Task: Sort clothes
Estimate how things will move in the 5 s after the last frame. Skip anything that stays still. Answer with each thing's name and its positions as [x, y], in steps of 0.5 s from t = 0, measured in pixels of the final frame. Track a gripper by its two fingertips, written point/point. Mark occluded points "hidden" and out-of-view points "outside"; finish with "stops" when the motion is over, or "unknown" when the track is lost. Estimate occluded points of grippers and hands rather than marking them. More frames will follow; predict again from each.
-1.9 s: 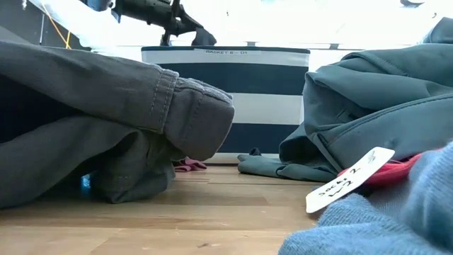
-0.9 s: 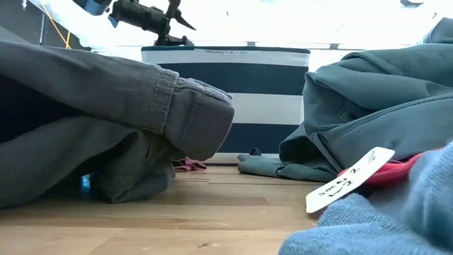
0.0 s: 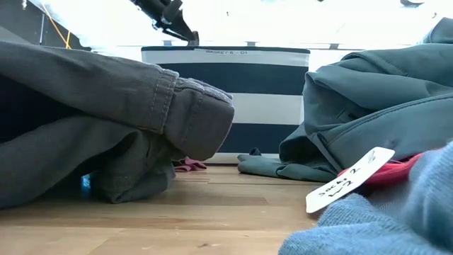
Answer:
purple sock: [260, 154] [260, 154] [260, 154] [260, 154] hidden hidden hidden [304, 37] [291, 7] stops
teal jacket: [375, 112] [375, 112] [375, 112] [375, 112] [375, 112] [375, 112] [374, 105] [360, 93] [340, 94] stops
left gripper: [196, 39]/[192, 42] [207, 10]/[204, 20] [236, 40]/[227, 54] [263, 105]/[250, 115] [273, 152]/[257, 154] [275, 157]/[266, 158] [287, 111]/[283, 113] [300, 53]/[297, 55] outside outside outside

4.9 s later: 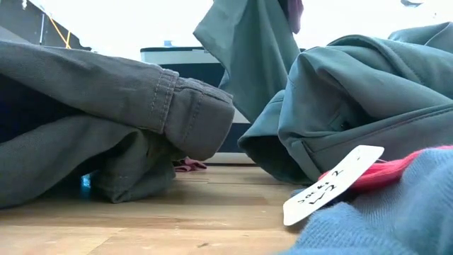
purple sock: [290, 10] [291, 10] [296, 8] [287, 5] [277, 2] [273, 1] [273, 2] [271, 5] [246, 17] [215, 31] hidden
teal jacket: [338, 96] [338, 96] [333, 99] [339, 107] [346, 115] stops
left gripper: outside outside outside outside outside outside outside outside outside [214, 27]/[211, 30] [205, 41]/[196, 45]

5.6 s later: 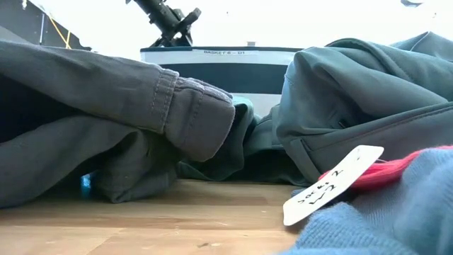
left gripper: [195, 59]/[178, 62] [181, 43]/[169, 48] [168, 26]/[160, 34] [158, 13]/[154, 22] [161, 8]/[160, 21] [166, 5]/[166, 12] outside outside outside outside outside
right gripper: outside outside outside outside outside outside outside outside [404, 127]/[382, 106] [438, 131]/[413, 111] [435, 166]/[422, 145]

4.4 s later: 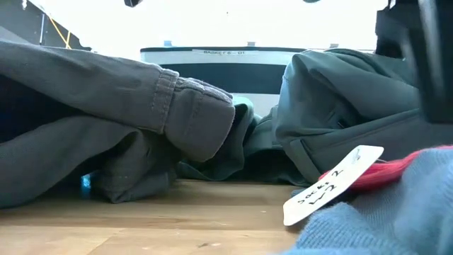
right gripper: [439, 123]/[411, 103] [435, 166]/[422, 145] outside outside outside outside outside outside outside outside outside

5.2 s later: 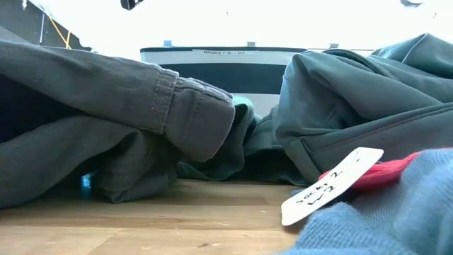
light gray sock: hidden hidden hidden hidden [275, 0] [273, 1] [270, 1] [268, 0] hidden [247, 6] [226, 25]

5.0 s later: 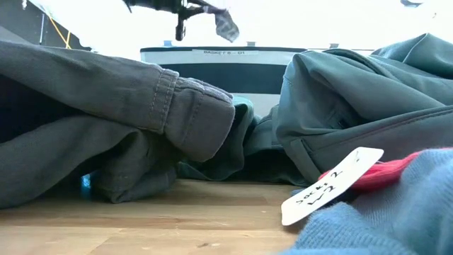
left gripper: [226, 10]/[224, 13] [234, 41]/[231, 43] [248, 55]/[240, 58] [253, 57]/[241, 61] [248, 51]/[235, 55] [216, 15]/[211, 19] outside outside outside outside outside
right gripper: outside [339, 13]/[329, 6] [336, 16]/[327, 8] [343, 27]/[333, 21] [356, 45]/[343, 40] [379, 81]/[361, 76] [381, 101]/[365, 96] [370, 110]/[359, 106] [360, 119]/[354, 115] outside outside

